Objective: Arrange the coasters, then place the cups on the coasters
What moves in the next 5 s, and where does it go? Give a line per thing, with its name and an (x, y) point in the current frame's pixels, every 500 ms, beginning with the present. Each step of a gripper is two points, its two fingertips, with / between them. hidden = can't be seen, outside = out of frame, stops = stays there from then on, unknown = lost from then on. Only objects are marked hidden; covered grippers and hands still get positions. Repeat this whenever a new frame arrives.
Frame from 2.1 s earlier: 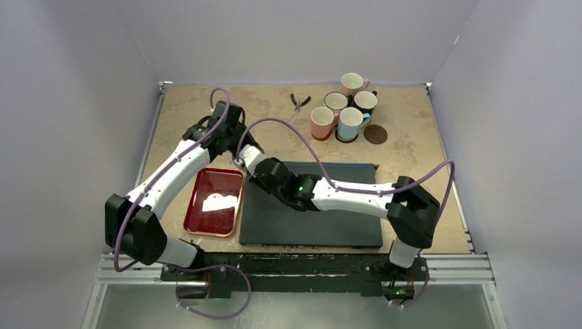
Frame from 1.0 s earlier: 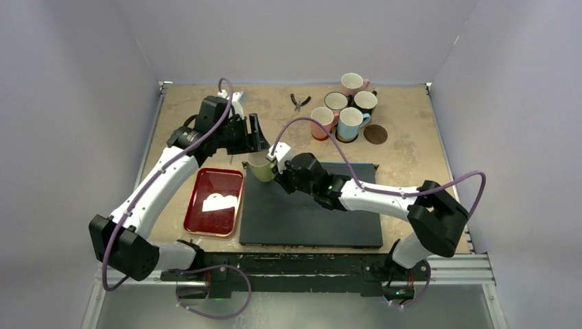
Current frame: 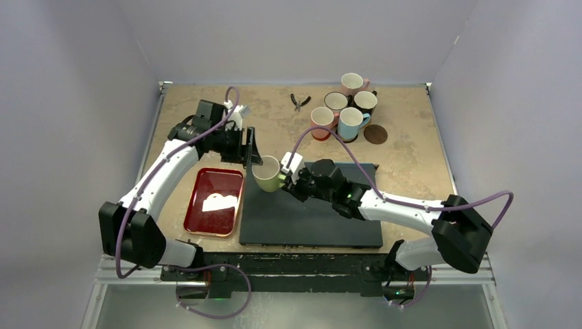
light green mug: (268, 175) (268, 176) (267, 177) (265, 171) (263, 164) (265, 164) (269, 166) (274, 169) (310, 137) (378, 121) (387, 125)
robot's left gripper: (249, 162)/(262, 162) (260, 169)/(263, 170) (258, 173)/(258, 173) (250, 165)/(250, 165) (248, 163)/(248, 163) (257, 169)/(257, 169) (258, 171)/(258, 171) (265, 171)/(266, 171) (251, 157)/(274, 153) (221, 134)/(244, 129) (201, 120)/(227, 117)
robot's right gripper: (282, 187)/(283, 185) (283, 189)/(284, 187) (282, 188)/(284, 183) (284, 190)/(297, 171) (271, 171)/(287, 160) (270, 167)/(286, 164) (274, 163)/(285, 162) (285, 164)/(285, 164) (321, 134)/(321, 134) (391, 120)/(391, 120) (400, 124)/(400, 124)

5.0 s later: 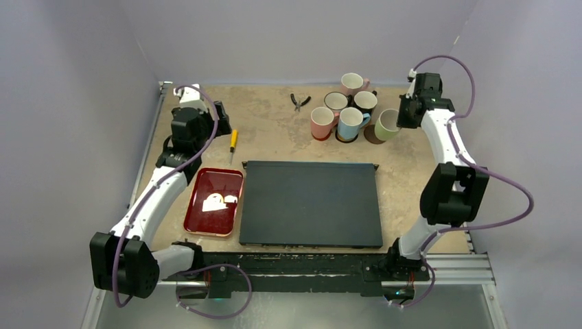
robot's left gripper: (202, 120)/(227, 116) (202, 123)/(227, 121) (202, 123)/(227, 121) (202, 123)/(227, 121) (202, 123)/(227, 121) (202, 123)/(227, 121) (202, 123)/(227, 121) (201, 123)/(226, 121) (193, 122)/(219, 118) (170, 119)/(200, 112) (160, 131)/(191, 122)
robot's right gripper: (400, 123)/(400, 124) (397, 119)/(397, 119) (394, 120)/(394, 120) (389, 123)/(389, 123) (388, 122)/(388, 122) (387, 121)/(388, 121) (383, 120)/(391, 120) (381, 116)/(398, 116) (384, 105)/(408, 106) (388, 100)/(417, 99) (392, 120)/(424, 117)

